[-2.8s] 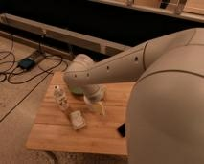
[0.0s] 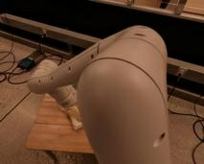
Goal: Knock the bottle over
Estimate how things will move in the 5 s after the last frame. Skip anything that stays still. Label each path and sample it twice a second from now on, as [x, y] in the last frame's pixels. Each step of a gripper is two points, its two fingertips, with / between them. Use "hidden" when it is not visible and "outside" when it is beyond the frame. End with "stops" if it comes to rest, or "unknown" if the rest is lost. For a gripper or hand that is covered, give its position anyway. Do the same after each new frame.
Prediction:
robot's right gripper: [82, 121]/[81, 102] [81, 115]/[81, 109] [79, 113]/[79, 110] [77, 113]/[77, 111] [78, 114]/[78, 111] [78, 115]/[78, 112] [78, 115]/[78, 113] [78, 116]/[78, 113] stops

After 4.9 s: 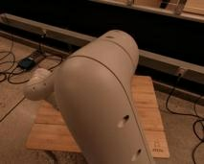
robot's right gripper: [79, 116]/[79, 114] [79, 117]/[79, 114] [79, 117]/[79, 115] [80, 120]/[78, 105] [82, 120]/[78, 97] [77, 115]/[73, 93] [70, 106]/[68, 93] [68, 98]/[68, 96] [65, 97]/[65, 95] [55, 98]/[55, 96] [52, 99]/[52, 98]

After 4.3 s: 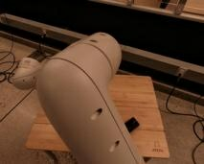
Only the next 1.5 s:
clear plastic bottle: hidden hidden [24, 140] [2, 154]
robot's right gripper: [60, 97]/[59, 95] [51, 99]/[51, 98] [59, 100]/[59, 99] [63, 100]/[63, 99]

